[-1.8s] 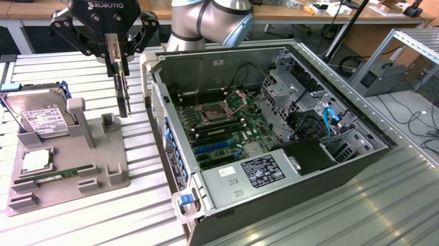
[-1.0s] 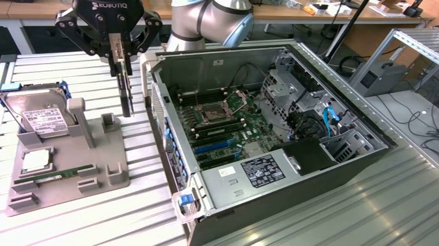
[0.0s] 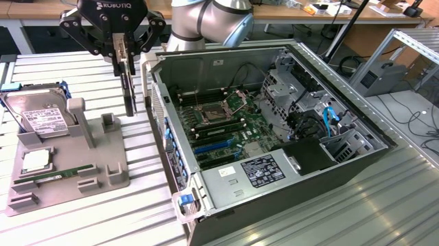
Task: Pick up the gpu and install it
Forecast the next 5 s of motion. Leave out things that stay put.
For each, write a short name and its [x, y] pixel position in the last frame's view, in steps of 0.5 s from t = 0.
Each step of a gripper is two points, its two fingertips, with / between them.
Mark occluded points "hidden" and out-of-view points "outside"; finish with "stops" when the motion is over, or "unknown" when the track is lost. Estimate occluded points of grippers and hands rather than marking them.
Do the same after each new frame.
graphics card: [127, 81] [129, 80] [131, 80] [132, 80] [134, 80] [135, 79] [137, 79] [140, 79] [143, 78] [146, 78] [150, 78]
gripper: [132, 71]/[121, 72] [133, 71]/[122, 72] [135, 71]/[124, 72] [137, 71]/[126, 72] [138, 70]/[127, 71] [140, 70]/[129, 71] [142, 70]/[131, 71] [144, 70]/[133, 71] [147, 70]/[136, 71] [150, 69]/[139, 70] [154, 69]/[143, 70]

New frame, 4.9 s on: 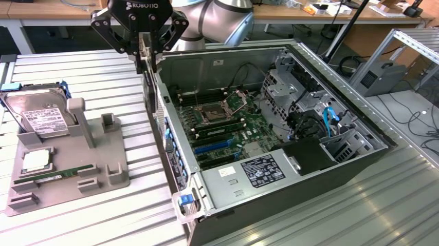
graphics card: [149, 78] [154, 77] [158, 77] [162, 77] [165, 76] [168, 76] [171, 76] [174, 75] [176, 75] stops
gripper: [153, 69]/[142, 70] [158, 69]/[148, 69] [163, 68]/[152, 69] [166, 68]/[156, 69] [170, 67]/[160, 68] [174, 67]/[164, 68] [176, 67]/[166, 68] [178, 67]/[168, 67] [179, 66]/[169, 67] stops

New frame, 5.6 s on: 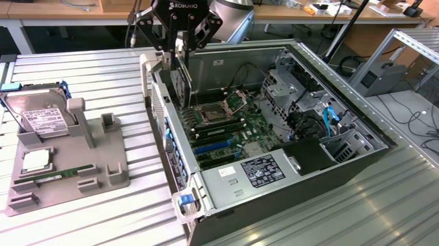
graphics card: [180, 74] [183, 74] [185, 74] [187, 74] [189, 74] [191, 73] [192, 73] [194, 73] stops
gripper: [184, 66]/[175, 67] [187, 66]/[177, 67] [188, 66]/[179, 66] [190, 65]/[180, 66] [192, 65]/[182, 66] [193, 65]/[184, 66] [194, 65]/[185, 66] [196, 65]/[186, 66] stops

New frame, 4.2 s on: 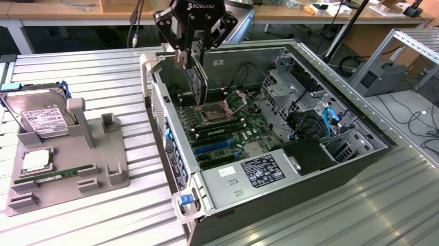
graphics card: [195, 73] [196, 73] [197, 72] [200, 72] [202, 72] [203, 72] [204, 72] [206, 71] [207, 71] stops
gripper: [197, 65]/[188, 65] [198, 65]/[189, 65] [199, 64]/[190, 65] [201, 64]/[192, 65] [204, 64]/[195, 65] [205, 64]/[196, 65] [206, 64]/[197, 65] [207, 64]/[198, 64] [209, 63]/[200, 64] stops

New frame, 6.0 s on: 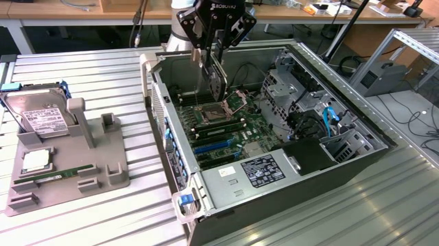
graphics card: [213, 71] [215, 71] [217, 70] [219, 70] [222, 70] [224, 70] [225, 70] [226, 70] [228, 69] [230, 69] [232, 69]
gripper: [215, 63]/[206, 64] [217, 63]/[209, 63] [220, 62]/[211, 63] [222, 62]/[213, 63] [224, 62]/[216, 63] [226, 62]/[217, 63] [227, 62]/[219, 62] [228, 62]/[220, 62] [230, 61]/[222, 62] [232, 61]/[224, 62] [234, 61]/[226, 62]

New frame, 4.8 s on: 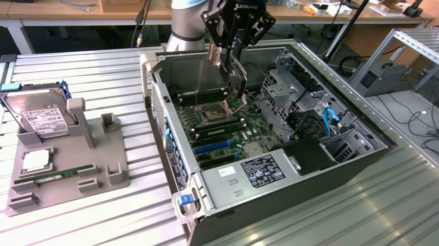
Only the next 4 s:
graphics card: [231, 69] [233, 69] [235, 69] [236, 70] [238, 72] [238, 74] [238, 76] stops
gripper: [233, 61]/[225, 62] [236, 61]/[228, 61] [239, 60]/[231, 61] [242, 60]/[234, 61] [242, 62]/[234, 63] [241, 66]/[233, 67] [240, 70]/[233, 71] [241, 72]/[233, 73] [242, 74]/[234, 75]

